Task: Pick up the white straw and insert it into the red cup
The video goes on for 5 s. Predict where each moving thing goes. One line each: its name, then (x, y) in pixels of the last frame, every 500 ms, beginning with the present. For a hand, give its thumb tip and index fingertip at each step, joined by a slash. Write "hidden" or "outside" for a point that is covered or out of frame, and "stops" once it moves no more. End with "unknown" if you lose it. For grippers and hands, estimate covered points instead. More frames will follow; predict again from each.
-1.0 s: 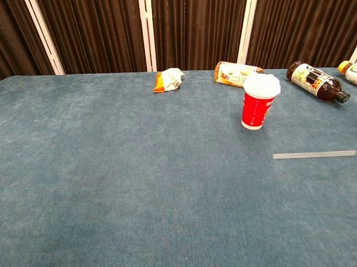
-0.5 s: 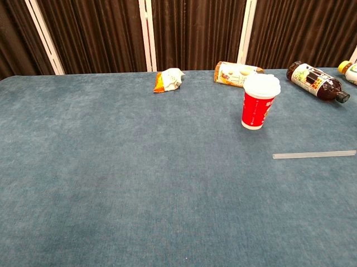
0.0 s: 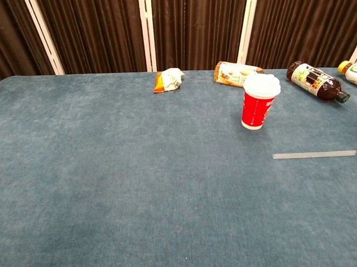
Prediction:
translucent white straw: (314, 155) (314, 155) (314, 155) (314, 155) (314, 155) (314, 155) (312, 155) (311, 144) (319, 91) (327, 9) (292, 1)
black and silver robot hand: outside (341, 121)/(335, 102) (312, 140)/(311, 127) (306, 156)/(304, 146) (303, 157)/(302, 147) (296, 158)/(296, 150) (294, 157)/(295, 152) (294, 144)/(294, 138) (307, 91)/(304, 78) outside (304, 0)/(298, 0)

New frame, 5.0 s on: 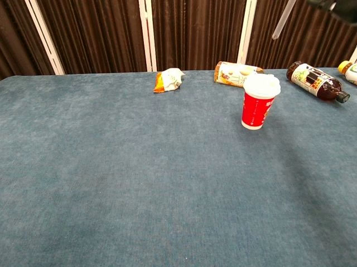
translucent white straw: (292, 1) (274, 29) (288, 29) (287, 37) (288, 38) (287, 39) (286, 39) (270, 81) (267, 91) stops
black and silver robot hand: (304, 0)/(298, 0) (291, 0)/(283, 0) (298, 1)/(293, 2) (297, 8)/(293, 10) (297, 12)/(294, 14) (294, 18)/(291, 20) (287, 27)/(285, 28) (278, 32)/(278, 34) (277, 29)/(279, 33) outside outside

